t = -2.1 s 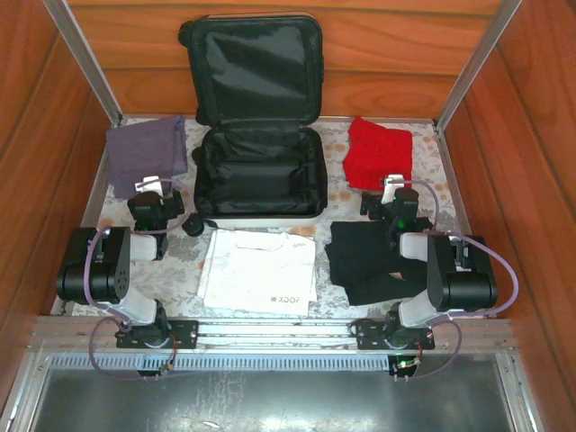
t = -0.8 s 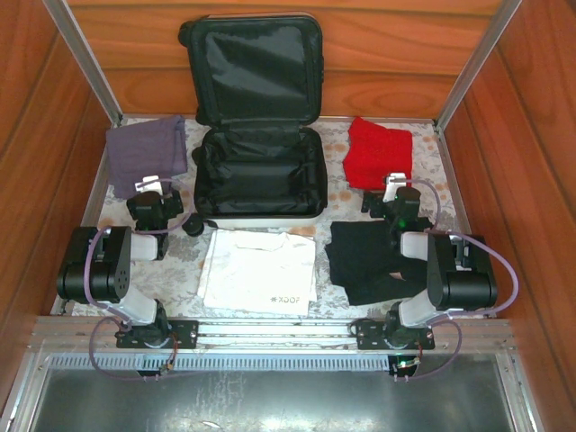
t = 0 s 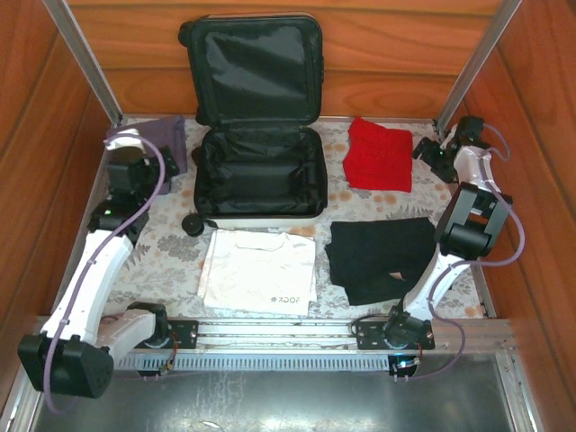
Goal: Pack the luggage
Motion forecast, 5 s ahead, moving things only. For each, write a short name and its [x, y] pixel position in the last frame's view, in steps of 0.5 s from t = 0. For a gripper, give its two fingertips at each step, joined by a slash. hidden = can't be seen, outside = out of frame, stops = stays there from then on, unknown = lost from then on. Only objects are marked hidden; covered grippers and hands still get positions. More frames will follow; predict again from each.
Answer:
red folded shirt: [379, 157] [379, 157] [379, 157] [381, 168] [384, 179] [383, 182] [381, 183] [380, 184] [382, 185] [386, 192] [390, 198]
robot's left gripper: [133, 157]/[166, 148] [207, 188]/[237, 185] [247, 189]/[273, 183] [270, 191]/[295, 182] [277, 196]/[303, 187] [281, 196]/[308, 191] [291, 191]/[319, 188] [307, 198]/[334, 196] [308, 198]/[335, 198] [313, 193]/[341, 194] [335, 200]/[364, 199]
robot's right gripper: [412, 153]/[434, 171] [400, 164]/[417, 181] [397, 177]/[410, 190] [402, 191]/[404, 193] [393, 218]/[394, 219] [373, 183]/[385, 201] [390, 152]/[412, 162] [393, 156]/[418, 160] [411, 175]/[415, 176] [414, 201]/[436, 211] [411, 188]/[436, 203]

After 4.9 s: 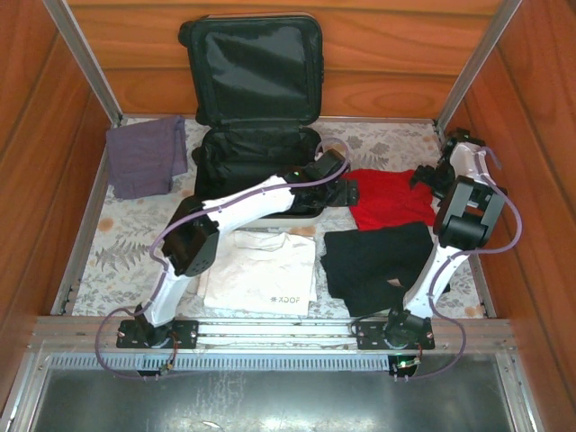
red folded shirt: [390, 198] [390, 198] [390, 198] [391, 197] [391, 194] [392, 152] [316, 139] [267, 158] [259, 173] stops
robot's left gripper: [330, 197]/[359, 197] [341, 207]/[368, 203] [343, 203]/[365, 196] [356, 198]/[369, 191] [366, 193]/[368, 192] [367, 151]/[369, 151] [287, 135]/[289, 135] [229, 155]/[231, 155] [229, 172]/[232, 172] [219, 160]/[238, 157] [198, 146]/[228, 143]
robot's right gripper: [412, 190]/[437, 205] [407, 193]/[431, 207] [409, 195]/[428, 206] [408, 195]/[417, 201] [404, 188]/[406, 189] [405, 140]/[407, 141] [343, 132]/[346, 133] [285, 150]/[287, 150] [284, 158]/[286, 159] [282, 162]/[304, 163] [355, 156]/[382, 163]

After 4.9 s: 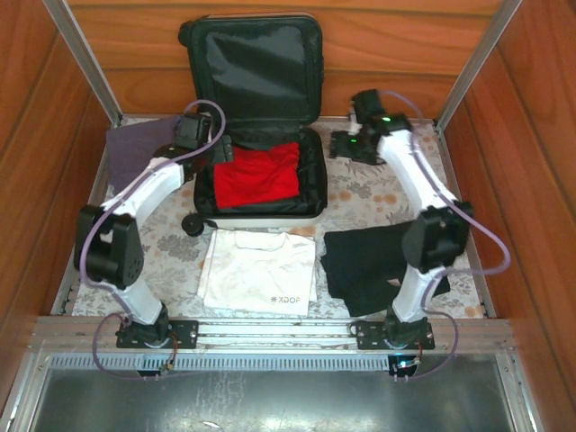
black folded shirt: [383, 267] [383, 267] [384, 267] [390, 262] [399, 256] [399, 256] [399, 256] [402, 252] [397, 244] [379, 211] [314, 178]
robot's left gripper: [202, 150]/[230, 147] [262, 201]/[291, 203] [301, 241]/[325, 243] [313, 235]/[338, 237] [325, 228]/[351, 229] [328, 248]/[352, 240] [347, 256]/[366, 245] [356, 249]/[360, 246] [359, 238]/[362, 237] [356, 194]/[360, 194] [281, 152]/[285, 152]
robot's right gripper: [331, 153]/[357, 157] [401, 210]/[427, 224] [401, 236]/[422, 249] [417, 236]/[425, 246] [422, 210]/[434, 231] [435, 212]/[457, 236] [431, 213]/[452, 235] [429, 218]/[437, 227] [407, 222]/[408, 224] [413, 189]/[414, 191] [371, 155]/[373, 156]

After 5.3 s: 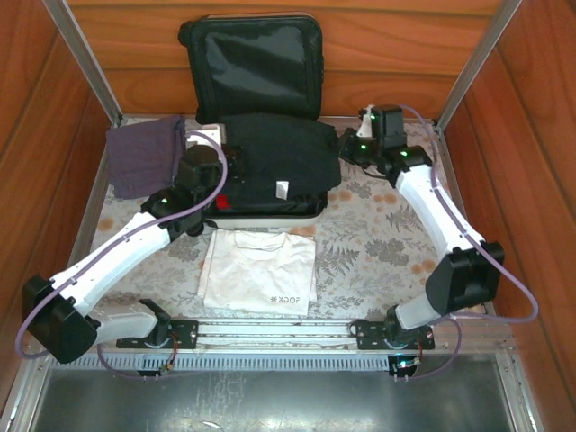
black folded shirt: [275, 158] [260, 166] [260, 174] [259, 177] [259, 177] [259, 177] [259, 177] [255, 175] [253, 173] [253, 173] hidden
white folded shirt with logo: [258, 272] [258, 272] [258, 272] [258, 272] [258, 272] [258, 272] [258, 272] [258, 271] [261, 275] [268, 283] [266, 258]
robot's left gripper: [236, 148]/[239, 148] [209, 159]/[213, 158] [218, 161]/[222, 160] [199, 153]/[219, 149] [162, 171]/[186, 166] [185, 246]/[206, 239] [191, 265]/[214, 257] [199, 261]/[222, 251] [215, 251]/[234, 239] [238, 252]/[240, 250] [231, 238]/[233, 237]
robot's right gripper: [332, 144]/[333, 145] [307, 147]/[309, 148] [300, 148]/[305, 151] [296, 134]/[314, 138] [313, 156]/[335, 162] [312, 248]/[334, 255] [298, 257]/[320, 263] [290, 247]/[311, 252] [292, 246]/[304, 248] [302, 257]/[305, 257] [313, 239]/[315, 239]

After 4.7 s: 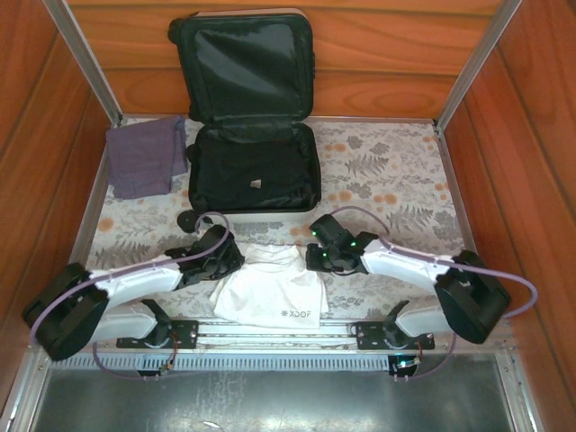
white folded shirt with logo: [271, 286] [262, 240] [254, 193] [253, 179] [254, 174] stops
robot's left gripper: [241, 259]/[243, 258] [224, 215]/[226, 215] [209, 168]/[211, 168] [212, 156]/[215, 156] [218, 149]/[220, 148] [194, 136]/[220, 132] [206, 135]/[212, 134] [218, 156]/[218, 156] [190, 131]/[214, 127] [98, 179]/[118, 157] [103, 191]/[117, 168]
robot's right gripper: [308, 261]/[311, 262] [309, 215]/[312, 214] [298, 164]/[301, 164] [290, 146]/[292, 145] [288, 138]/[291, 138] [282, 124]/[305, 121] [284, 122]/[289, 122] [294, 146]/[296, 146] [289, 129]/[308, 129] [312, 117]/[340, 116] [320, 153]/[348, 152]

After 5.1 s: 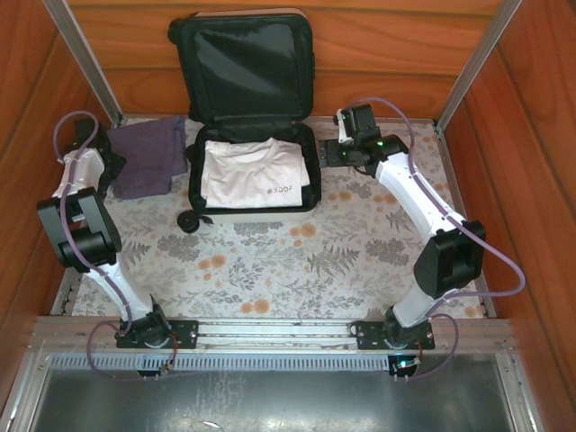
purple folded shirt: [146, 157] [146, 157] [146, 156] [148, 163] [148, 205] [148, 247] [164, 267] [175, 274] [201, 283] [237, 278] [265, 277]
robot's left gripper: [101, 191]/[115, 169] [110, 190]/[124, 170] [112, 183]/[123, 167] [117, 180]/[118, 178] [109, 231]/[112, 228] [107, 254]/[110, 250] [138, 264]/[142, 261] [161, 264]/[166, 263] [184, 257]/[189, 257] [239, 230]/[243, 230] [239, 257]/[243, 256]
robot's right gripper: [321, 153]/[349, 152] [320, 157]/[349, 155] [323, 162]/[352, 159] [332, 158]/[361, 155] [321, 169]/[346, 168] [285, 185]/[308, 178] [248, 207]/[268, 192] [236, 213]/[254, 198] [249, 231]/[270, 217] [280, 231]/[306, 220] [298, 238]/[326, 228]

